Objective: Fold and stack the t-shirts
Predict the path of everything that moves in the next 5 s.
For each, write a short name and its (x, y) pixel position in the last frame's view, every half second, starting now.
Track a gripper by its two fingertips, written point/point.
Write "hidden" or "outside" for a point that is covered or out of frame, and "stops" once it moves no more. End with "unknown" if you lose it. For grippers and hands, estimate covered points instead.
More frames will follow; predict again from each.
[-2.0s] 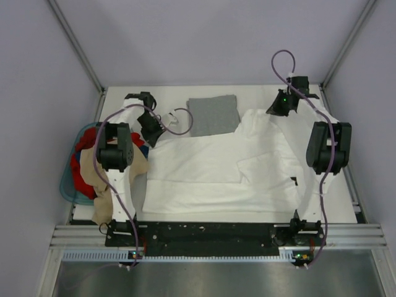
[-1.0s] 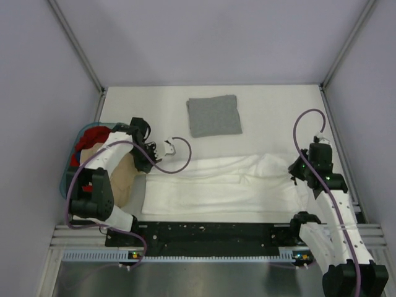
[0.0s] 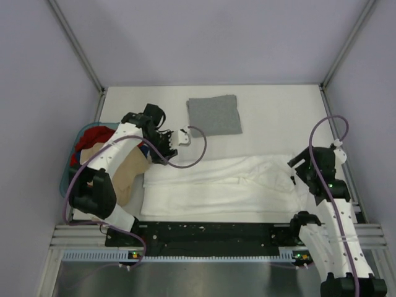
robot's left gripper: (166, 155)/(167, 165) (199, 149)/(201, 159) (199, 152)/(200, 161) (224, 162)/(223, 175) (248, 192)/(243, 205) (247, 192)/(246, 193) (242, 192)/(242, 192) (239, 193)/(237, 199) (248, 191)/(244, 202) (241, 201)/(241, 201) (233, 200)/(233, 200)
robot's right gripper: (292, 162)/(305, 175) (269, 158)/(274, 160) (243, 203)/(245, 203) (265, 174)/(274, 180) (287, 178)/(293, 186) (288, 181)/(288, 181) (291, 176)/(291, 177) (290, 164)/(300, 171) (276, 183)/(285, 194) (278, 194)/(278, 195) (277, 198)/(279, 201)

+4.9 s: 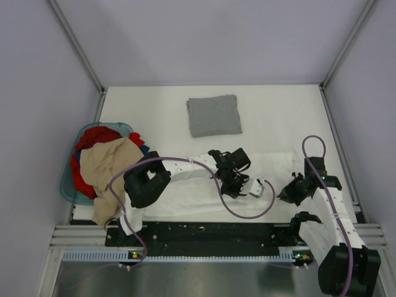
white t-shirt with daisy print: (225, 186) (225, 186) (226, 186) (231, 182) (235, 179) (239, 174) (253, 162) (257, 158) stops
robot's left gripper: (235, 199)/(235, 199) (240, 193)/(238, 199) (239, 195)/(238, 199) (242, 193)/(241, 198) (239, 175)/(237, 182) (188, 169)/(189, 175) (193, 171)/(194, 178) (195, 172)/(196, 179) (205, 177)/(202, 189) (204, 190)/(197, 202) (203, 190)/(197, 200)
robot's right gripper: (278, 197)/(279, 197) (282, 188)/(290, 197) (286, 169)/(286, 169) (286, 146)/(286, 146) (291, 141)/(291, 141) (289, 159)/(289, 160) (290, 118)/(291, 119) (263, 128)/(264, 128) (254, 120)/(263, 120) (235, 206)/(236, 191) (241, 223)/(234, 209)

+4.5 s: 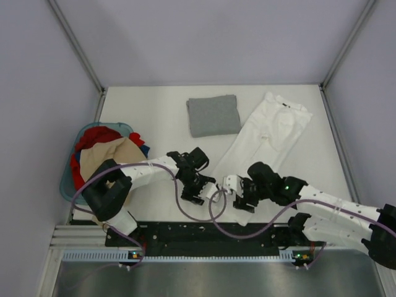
white t-shirt with daisy print: (257, 158) (257, 158) (257, 158) (260, 153) (265, 144) (268, 139) stops
robot's left gripper: (203, 191)/(197, 203) (203, 190)/(197, 200) (204, 192)/(203, 194) (205, 189)/(205, 189) (234, 152)/(234, 152) (241, 131)/(241, 131) (242, 131)/(242, 131) (238, 105)/(242, 117) (238, 135)/(237, 139) (233, 146)/(233, 151) (232, 154)/(231, 159)
robot's right gripper: (236, 207)/(236, 192) (242, 224)/(234, 210) (250, 228)/(243, 220) (243, 217)/(243, 217) (263, 175)/(263, 175) (280, 153)/(281, 152) (284, 150)/(285, 149) (295, 132)/(300, 130) (269, 125)/(269, 125) (250, 124)/(250, 124) (260, 119)/(260, 119)

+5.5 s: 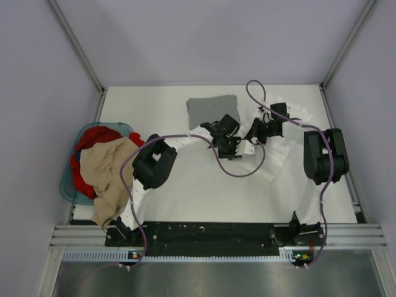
white t-shirt with daisy print: (268, 137) (268, 137) (268, 137) (268, 137) (268, 137) (268, 137) (268, 137) (271, 143) (273, 156) (275, 158) (275, 150)
robot's left gripper: (232, 154)/(231, 159) (232, 155)/(231, 160) (232, 154)/(230, 160) (231, 154)/(230, 161) (227, 147)/(224, 157) (232, 154)/(227, 163) (229, 158)/(226, 164) (228, 164)/(228, 164) (228, 170)/(228, 170) (245, 143)/(245, 143) (259, 121)/(259, 121)
robot's right gripper: (241, 142)/(241, 142) (262, 126)/(262, 126) (272, 148)/(272, 148) (288, 141)/(288, 141) (260, 156)/(272, 143) (267, 189)/(269, 174) (268, 184)/(269, 177) (271, 185)/(271, 184) (277, 194)/(277, 194) (289, 175)/(289, 175) (301, 147)/(302, 146)

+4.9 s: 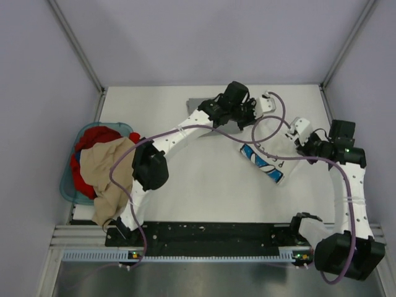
white t-shirt with daisy print: (274, 151) (282, 143) (286, 141) (288, 142) (288, 142) (286, 142) (281, 143) (257, 150) (242, 153) (242, 153) (240, 160)
robot's left gripper: (257, 123)/(257, 123) (272, 111)/(272, 111) (277, 115)/(277, 115) (275, 111)/(277, 113) (263, 105)/(269, 117) (262, 131)/(267, 141) (249, 143)/(254, 151) (225, 170)/(229, 177) (206, 149)/(212, 155) (218, 149)/(223, 154) (218, 169)/(218, 169)
robot's right gripper: (299, 151)/(299, 150) (313, 135)/(314, 135) (319, 128)/(320, 128) (324, 126)/(329, 124) (325, 109)/(339, 114) (306, 144)/(318, 152) (300, 149)/(310, 156) (274, 158)/(285, 163) (255, 167)/(264, 169) (262, 167)/(273, 172) (268, 160)/(279, 165)

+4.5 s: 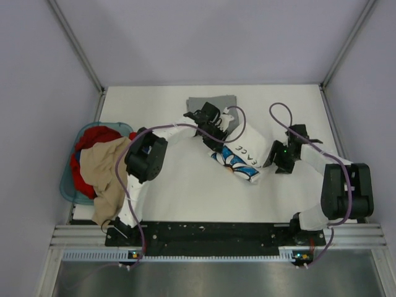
white t-shirt with daisy print: (242, 153) (240, 160) (237, 168) (235, 175) (235, 170) (235, 165) (235, 166) (234, 166) (236, 164) stops
folded grey t-shirt: (213, 116) (210, 117) (208, 118) (205, 119) stops
robot's left gripper: (218, 150)/(222, 153) (216, 173)/(216, 173) (214, 175)/(219, 179) (216, 150)/(222, 154) (215, 146)/(215, 146) (215, 146)/(215, 146) (215, 146)/(215, 146) (214, 142)/(217, 144) (211, 134)/(217, 139) (201, 153)/(211, 156) (209, 149)/(219, 149)
robot's right gripper: (264, 166)/(275, 172) (267, 159)/(278, 164) (258, 159)/(269, 162) (260, 162)/(268, 164) (262, 149)/(262, 149) (262, 139)/(267, 139) (252, 186)/(252, 186) (258, 170)/(259, 170) (253, 152)/(253, 152) (258, 137)/(269, 141) (254, 146)/(260, 148)

